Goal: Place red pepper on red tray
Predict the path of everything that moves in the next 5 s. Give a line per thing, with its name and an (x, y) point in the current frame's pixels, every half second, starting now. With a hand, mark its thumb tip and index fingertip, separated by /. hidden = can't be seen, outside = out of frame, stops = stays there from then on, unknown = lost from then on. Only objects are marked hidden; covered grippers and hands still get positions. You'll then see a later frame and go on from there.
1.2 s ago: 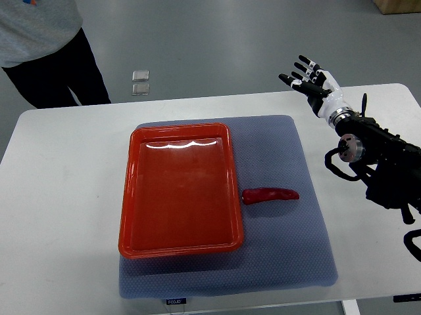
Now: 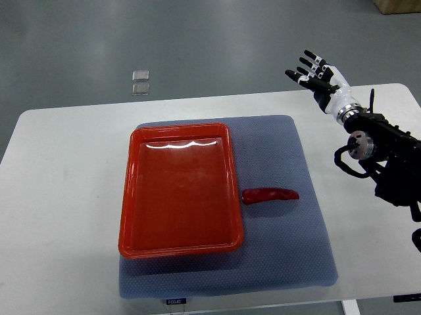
red pepper: (270, 195) (270, 195) (270, 195) (270, 195) (270, 195) (270, 195) (270, 195) (271, 193) (272, 191) (246, 167) (203, 148)
right robot hand: (286, 72)/(305, 52) (280, 75)/(295, 50) (271, 97)/(273, 63) (272, 152)/(247, 115) (282, 177)/(246, 143) (281, 196)/(242, 164) (279, 204)/(243, 173) (279, 200)/(251, 180) (278, 197)/(258, 186) (251, 172)/(235, 161) (210, 153)/(193, 141)

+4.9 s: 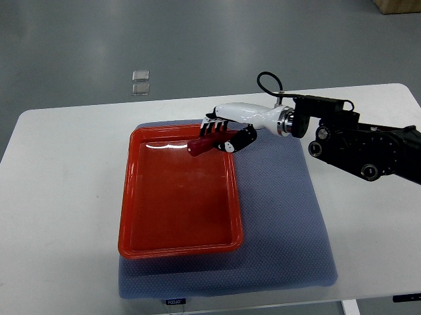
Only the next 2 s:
red pepper: (212, 141) (167, 179) (177, 190) (176, 188) (176, 186)
right robot hand: (218, 146)/(201, 134) (175, 182)/(158, 173) (180, 179)/(151, 150) (214, 112)/(212, 74) (251, 82)/(267, 58)

